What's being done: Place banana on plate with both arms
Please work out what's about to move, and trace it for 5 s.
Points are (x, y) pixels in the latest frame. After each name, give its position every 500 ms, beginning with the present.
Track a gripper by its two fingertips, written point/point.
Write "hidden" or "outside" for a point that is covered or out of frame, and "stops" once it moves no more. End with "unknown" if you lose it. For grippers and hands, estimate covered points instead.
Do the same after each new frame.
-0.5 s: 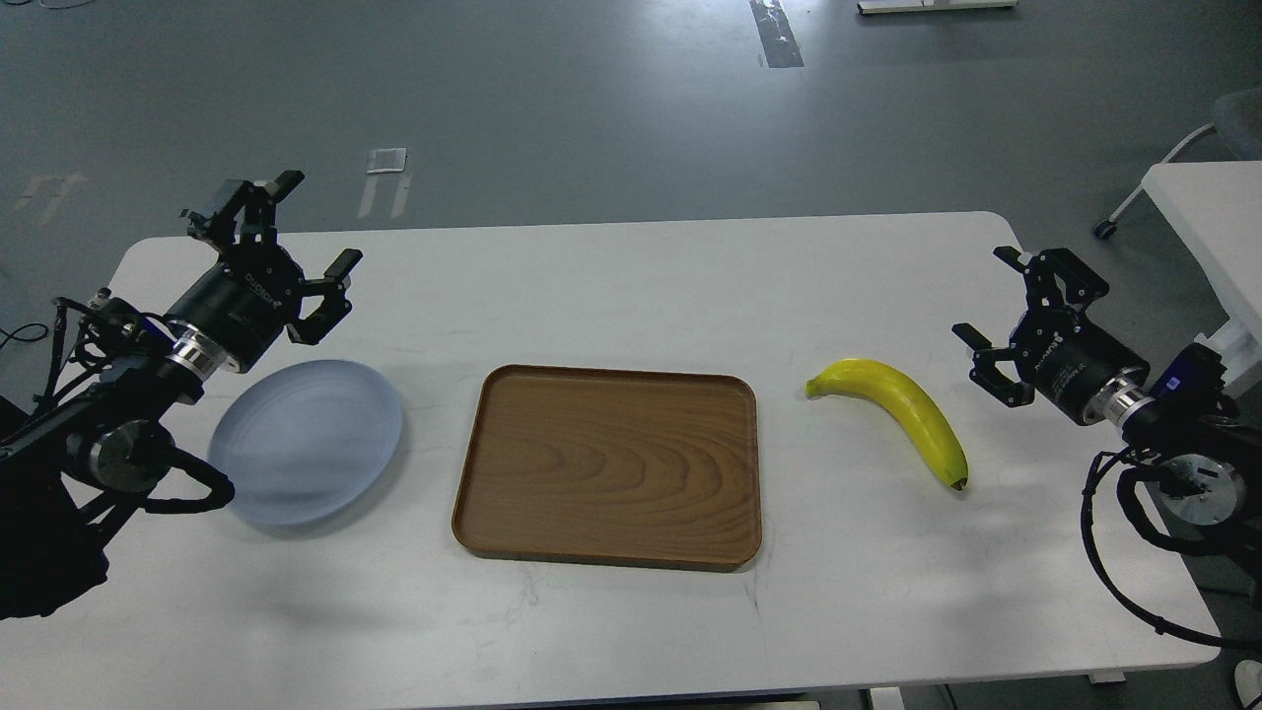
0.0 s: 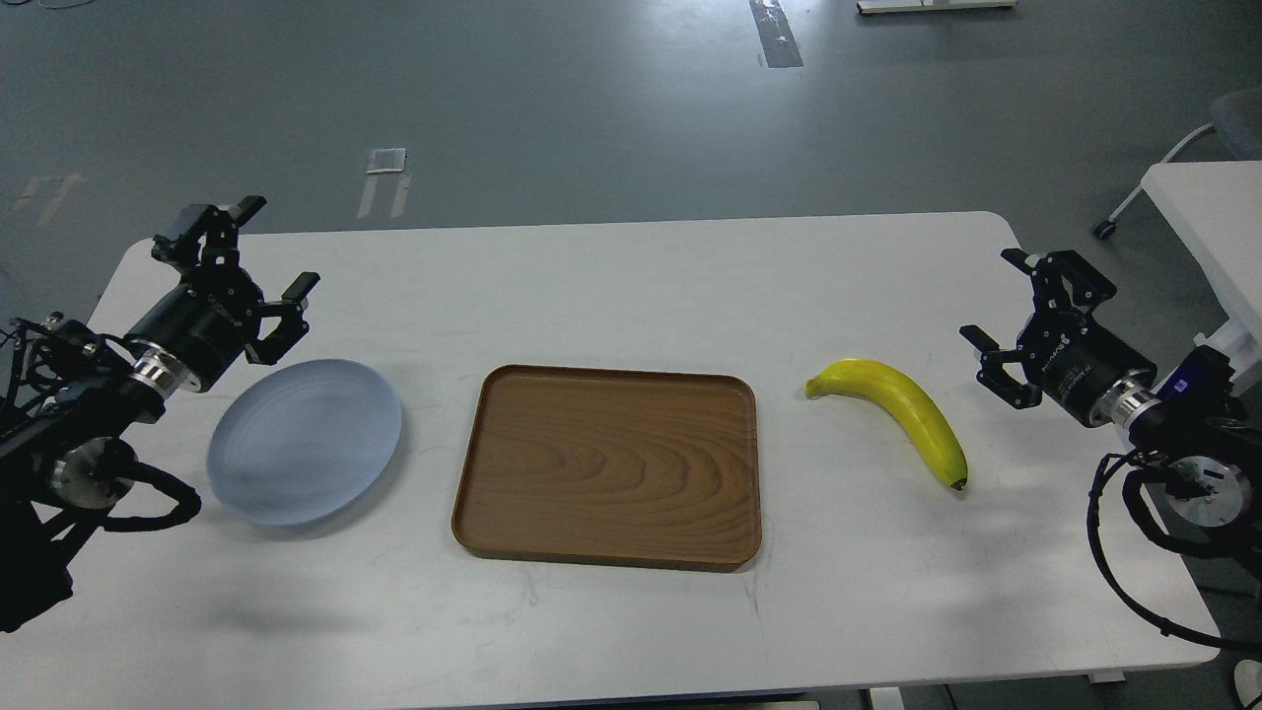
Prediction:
light blue plate: (306, 442) (306, 442) (306, 442) (306, 442) (306, 442) (309, 445) (346, 366) (483, 391) (590, 435) (616, 454) (615, 454)
robot's left gripper: (238, 193)/(296, 262) (224, 102)/(235, 176) (290, 337)/(225, 322) (233, 433)/(166, 428) (217, 438)/(215, 438) (222, 428)/(222, 428) (245, 347)/(245, 347) (424, 320)/(424, 320) (539, 370)/(539, 370) (577, 400)/(531, 372) (589, 257)/(542, 279)
robot's right gripper: (1014, 253)/(972, 324) (1012, 252)/(970, 323) (1010, 248)/(967, 319) (1007, 249)/(964, 320) (1007, 251)/(965, 322) (1006, 253)/(964, 324) (1010, 250)/(969, 321) (1011, 250)/(969, 322) (1014, 254)/(973, 325) (1022, 256)/(980, 327) (1046, 234)/(1004, 307)

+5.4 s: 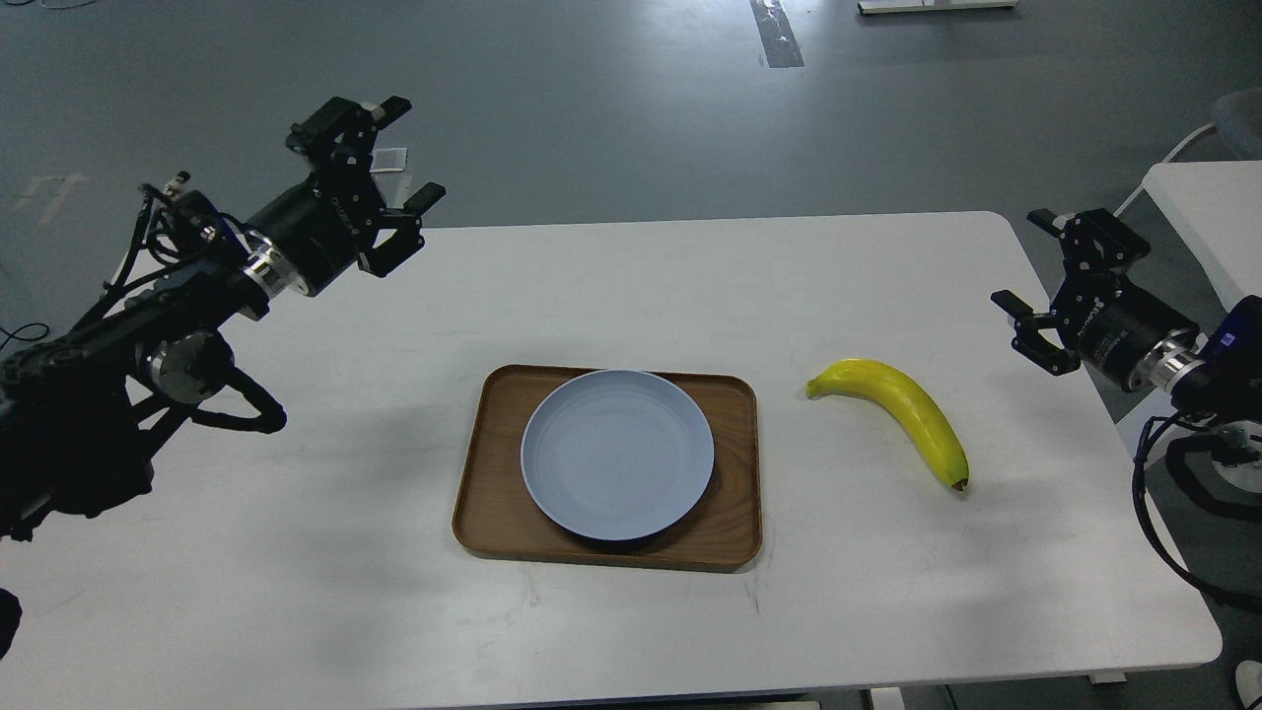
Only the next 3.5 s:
yellow banana: (901, 408) (901, 408) (901, 408) (899, 408) (889, 408) (780, 337) (656, 388) (639, 414)
robot's left gripper: (361, 102)/(408, 180) (276, 173)/(336, 241) (279, 168)/(340, 236) (280, 156)/(341, 226) (278, 155)/(339, 225) (278, 147)/(340, 217) (273, 145)/(335, 215) (256, 141)/(319, 212)
robot's right gripper: (1035, 219)/(999, 294) (937, 272)/(971, 315) (913, 373)/(976, 364) (876, 415)/(933, 399) (883, 423)/(890, 421) (791, 323)/(799, 321) (644, 397)/(655, 394) (626, 430)/(665, 417)

